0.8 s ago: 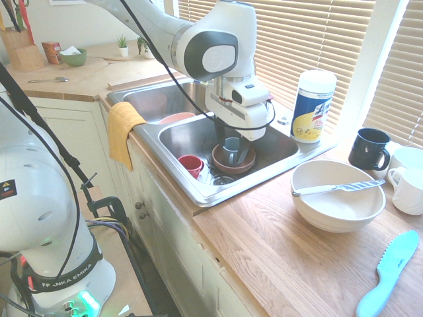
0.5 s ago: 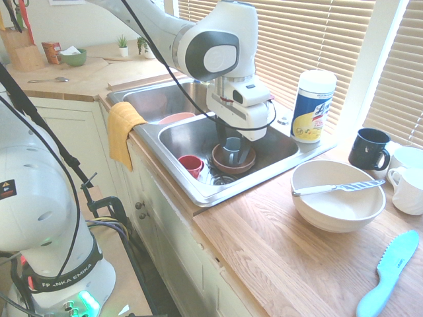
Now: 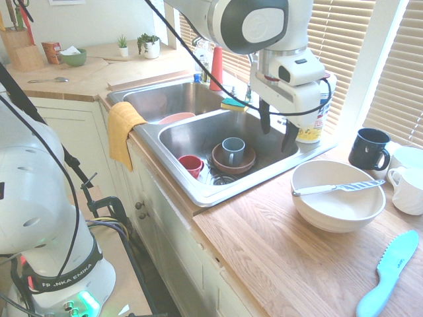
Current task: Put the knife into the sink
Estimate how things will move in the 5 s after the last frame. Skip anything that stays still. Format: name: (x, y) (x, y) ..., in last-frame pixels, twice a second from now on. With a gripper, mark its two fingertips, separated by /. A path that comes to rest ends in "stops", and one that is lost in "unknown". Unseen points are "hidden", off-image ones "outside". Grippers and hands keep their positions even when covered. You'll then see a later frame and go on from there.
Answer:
knife with white handle and blue patterned blade: (339, 188) (339, 188) (339, 188) (339, 188) (339, 188) (337, 183) (307, 168) (275, 152) (243, 135) (239, 162) (237, 176)
gripper: (289, 150)/(270, 132) (330, 189)/(309, 165) (329, 207)/(309, 181) (326, 204)/(306, 180) (319, 199)/(309, 187) (316, 194)/(311, 188) (296, 141)/(293, 139) (242, 119)/(240, 117) (232, 147)/(231, 146) (228, 171)/(227, 170) (231, 180)/(229, 178)

